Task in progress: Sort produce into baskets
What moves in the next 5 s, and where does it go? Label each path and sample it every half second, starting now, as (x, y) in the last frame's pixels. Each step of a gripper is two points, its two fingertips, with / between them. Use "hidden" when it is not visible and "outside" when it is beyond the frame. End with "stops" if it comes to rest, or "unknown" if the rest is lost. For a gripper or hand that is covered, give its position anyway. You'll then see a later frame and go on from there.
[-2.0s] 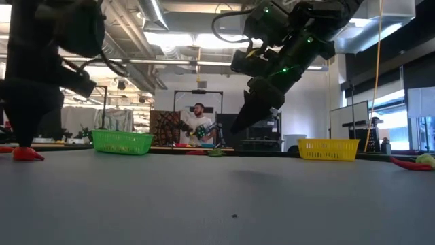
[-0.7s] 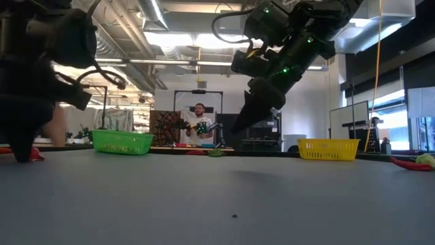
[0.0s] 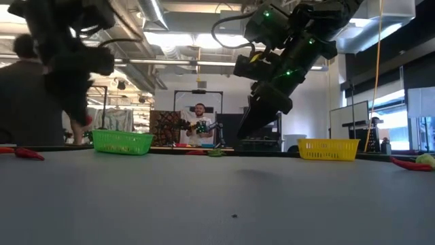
small red pepper: (84, 120) (121, 106) (129, 110) (127, 132) hidden hidden hidden hidden hidden hidden hidden
red chili pepper: (29, 154) (29, 154) (29, 154) (29, 154) (29, 154) (29, 154) (29, 154) (29, 154) (29, 154) (35, 155) (75, 132)
robot's left gripper: (84, 125)/(85, 125) (128, 109)/(130, 108) (128, 111)/(131, 111) (125, 122)/(130, 124) (131, 113)/(140, 115) (127, 112)/(133, 111) (93, 121)/(96, 120) (34, 141)/(29, 144) (24, 158)/(16, 163) (25, 161)/(25, 161) (89, 138)/(89, 138)
robot's right gripper: (239, 137)/(240, 134) (236, 134)/(238, 133) (234, 132)/(237, 131) (234, 132)/(237, 132) (234, 133)/(237, 132) (234, 133)/(237, 132) (234, 133)/(237, 132) (234, 133)/(237, 132) (234, 133)/(237, 132) (236, 134)/(239, 132) (255, 126)/(254, 125)

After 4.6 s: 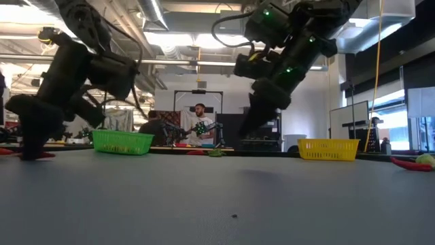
red chili pepper: (36, 155) (85, 127) (133, 98) (181, 69) (190, 62) (191, 60) (212, 73) (248, 95) (283, 117) (320, 114) (358, 95)
robot's left gripper: (31, 159)/(31, 159) (111, 126)/(111, 125) (169, 84)/(169, 82) (185, 77)/(185, 75) (195, 66)/(195, 64) (195, 66)/(195, 64) (194, 71)/(195, 65) (191, 76)/(192, 71) stops
robot's right gripper: (240, 136)/(242, 134) (252, 118)/(251, 117) (212, 59)/(214, 67) (194, 45)/(196, 55) (191, 46)/(193, 50) (192, 46)/(192, 46) (203, 49)/(203, 49) (246, 89)/(246, 89) (287, 119)/(287, 119) (296, 107)/(296, 107) (345, 88)/(345, 88)

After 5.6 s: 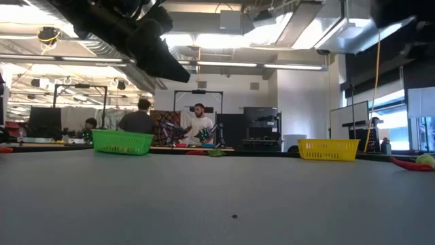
red chili pepper: (412, 165) (412, 165) (412, 165) (412, 165) (412, 165) (412, 165) (412, 165) (407, 154) (396, 117) hidden hidden
robot's right gripper: outside outside outside outside outside (408, 148)/(411, 148) (412, 167)/(414, 167) (414, 166)/(414, 166) (394, 116)/(395, 117) outside outside

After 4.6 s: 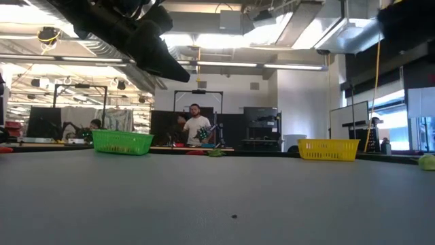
robot's left gripper: (189, 80)/(189, 78) (189, 80)/(189, 78) (189, 80)/(189, 78) (189, 79)/(190, 76) (189, 80)/(192, 74) (169, 96)/(173, 89) (66, 121)/(73, 115) (11, 136)/(6, 140) (1, 148)/outside outside (80, 128)/(80, 128)
robot's right gripper: outside outside outside outside (395, 75)/(385, 81) (305, 100)/(306, 98) (291, 108)/(293, 105) (293, 111)/(294, 108) stops

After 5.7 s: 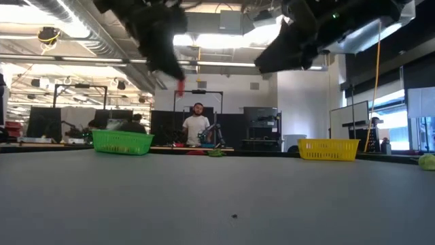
orange-red chili pepper: (181, 84) (218, 54) (235, 37) (232, 45) (230, 49) (230, 50) (232, 50) (255, 51) (344, 56) (423, 57) hidden
robot's left gripper: (183, 80)/(183, 79) (222, 37)/(222, 36) (233, 31)/(233, 30) (232, 36)/(232, 34) (230, 45)/(230, 43) (230, 44)/(230, 43) (230, 45)/(231, 40) (207, 44)/(207, 34) (201, 56)/(201, 47) stops
robot's right gripper: (255, 65)/(260, 72) (231, 59)/(237, 66) (224, 55)/(228, 60) (224, 56)/(227, 60) (224, 52)/(228, 59) (226, 53)/(227, 56) (226, 55)/(227, 56) (251, 60)/(251, 61) (343, 64)/(342, 67) outside outside

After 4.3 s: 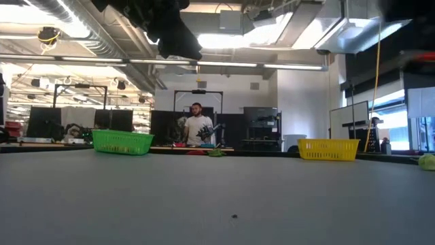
robot's right gripper: outside outside outside outside outside outside (392, 113)/(390, 108) (411, 145)/(413, 139) outside outside (411, 153)/(411, 152)

